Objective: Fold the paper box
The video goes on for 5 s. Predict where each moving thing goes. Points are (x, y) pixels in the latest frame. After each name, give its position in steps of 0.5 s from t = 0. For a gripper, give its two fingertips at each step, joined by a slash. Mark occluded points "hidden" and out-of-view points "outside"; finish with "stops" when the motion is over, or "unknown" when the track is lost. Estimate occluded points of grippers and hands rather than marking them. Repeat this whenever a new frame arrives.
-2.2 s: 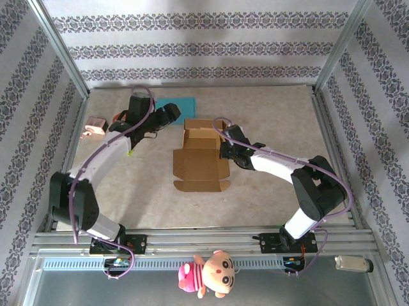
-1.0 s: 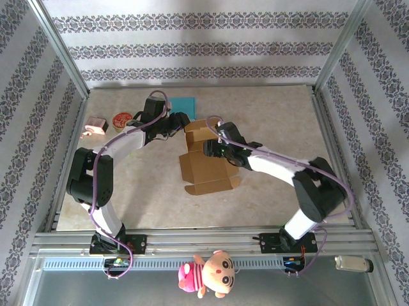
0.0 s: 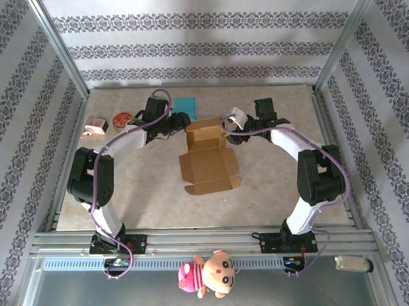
brown cardboard box: (208, 157) (208, 157) (210, 159) (197, 162) (196, 159) (202, 153) (235, 139) (235, 152) (234, 156) (231, 155) (226, 155)
robot's left gripper: (183, 126)/(190, 122) (182, 126)/(189, 122) (176, 127)/(188, 120) (165, 138)/(179, 129) (169, 136)/(180, 129) (169, 135)/(181, 127) (146, 114)/(163, 109) (143, 126)/(160, 121) (146, 128)/(163, 125) (169, 122)/(183, 122) (174, 127)/(188, 125)
robot's right gripper: (225, 136)/(231, 124) (215, 134)/(220, 126) (212, 130)/(213, 129) (207, 133)/(207, 133) (204, 134)/(206, 133) (205, 132)/(206, 132) (225, 106)/(225, 105) (210, 159)/(210, 158) (208, 158)/(203, 147) (268, 140)/(285, 149) (259, 145)/(260, 146)

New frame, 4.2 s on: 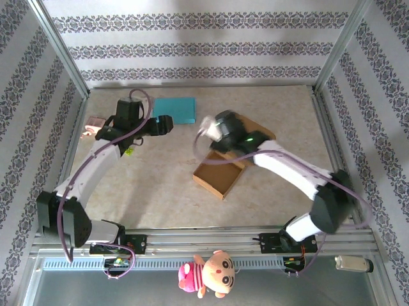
brown cardboard box: (234, 156) (229, 155) (225, 155) (221, 153) (219, 149) (219, 141) (221, 135) (223, 133) (223, 133) (222, 133) (219, 133)
robot's left gripper: (153, 123)/(170, 122) (174, 125)/(187, 124) (180, 120)/(193, 118) (191, 126)/(198, 127) (198, 133)/(198, 133) (198, 116)/(198, 116) (200, 118)/(200, 119) (201, 118)/(201, 118) (201, 118)/(201, 118) (200, 118)/(201, 119) (190, 119)/(199, 126)
robot's right gripper: (216, 141)/(226, 122) (265, 145)/(275, 156) (253, 137)/(253, 137) (239, 132)/(240, 132) (239, 130)/(239, 130) (229, 119)/(238, 119) (239, 121)/(255, 106) (224, 113)/(226, 103) (226, 116)/(228, 96) (224, 104)/(224, 99) (222, 107)/(222, 107)

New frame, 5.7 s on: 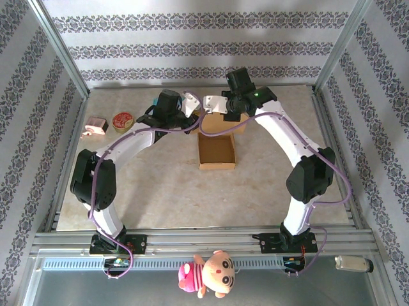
brown cardboard box: (219, 135) (216, 136) (214, 136) (214, 132) (213, 130) (210, 134) (207, 138) (207, 137) (207, 137) (206, 138) (205, 142)
robot's left gripper: (196, 115)/(201, 119) (197, 118)/(197, 118) (196, 115)/(196, 115) (196, 113)/(196, 113) (196, 109)/(197, 109) (194, 117)/(195, 117) (190, 127)/(192, 127) (180, 142)/(191, 140) (180, 138)/(192, 137) (187, 117)/(194, 115) (189, 141)/(191, 141)
robot's right gripper: (222, 110)/(222, 109) (223, 122)/(226, 103) (237, 119)/(244, 113) (239, 123)/(240, 123) (234, 120)/(234, 120) (230, 126)/(230, 126) (227, 134)/(227, 134) (223, 144)/(233, 143) (227, 135)/(245, 136) (225, 125)/(235, 132) (223, 149)/(234, 153)

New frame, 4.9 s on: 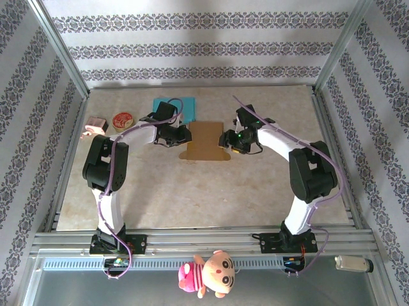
brown cardboard box: (205, 142) (203, 143) (206, 144) (209, 145) (211, 144) (211, 144) (212, 143) (212, 138) (209, 135) (206, 132) (204, 129)
robot's left gripper: (189, 142)/(191, 141) (182, 133)/(192, 130) (187, 140)/(190, 139) (180, 139)/(190, 133) (191, 137)/(199, 130) (191, 143)/(199, 135) (200, 142)/(205, 134) (204, 141)/(208, 134) (200, 136)/(205, 129) (197, 133)/(202, 126) (195, 131)/(200, 123)
robot's right gripper: (222, 145)/(232, 149) (221, 130)/(234, 135) (216, 143)/(221, 145) (225, 144)/(228, 146) (226, 143)/(228, 145) (228, 143)/(230, 145) (228, 143)/(230, 145) (232, 140)/(238, 147) (205, 142)/(221, 124) (206, 151)/(214, 130) (204, 147)/(210, 129)

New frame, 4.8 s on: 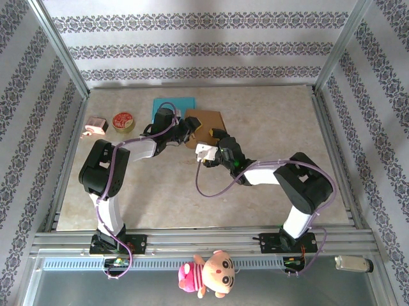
brown cardboard box: (204, 131) (204, 127) (208, 126) (205, 144) (203, 156) stops
robot's left gripper: (197, 132)/(201, 125) (195, 129)/(199, 121) (189, 122)/(194, 110) (140, 100)/(158, 99) (136, 117)/(155, 121) (145, 125)/(161, 134) (167, 136)/(179, 147) (170, 137)/(179, 145) (177, 141)/(182, 144) (178, 141)/(179, 142) (180, 140)/(180, 140)
robot's right gripper: (205, 153)/(211, 133) (206, 137)/(210, 125) (211, 133)/(214, 125) (207, 143)/(208, 133) (205, 159)/(206, 148) (199, 148)/(205, 128) (222, 150)/(234, 142) (222, 149)/(227, 145) (223, 145)/(225, 144) (223, 142)/(223, 142) (221, 141)/(221, 141)

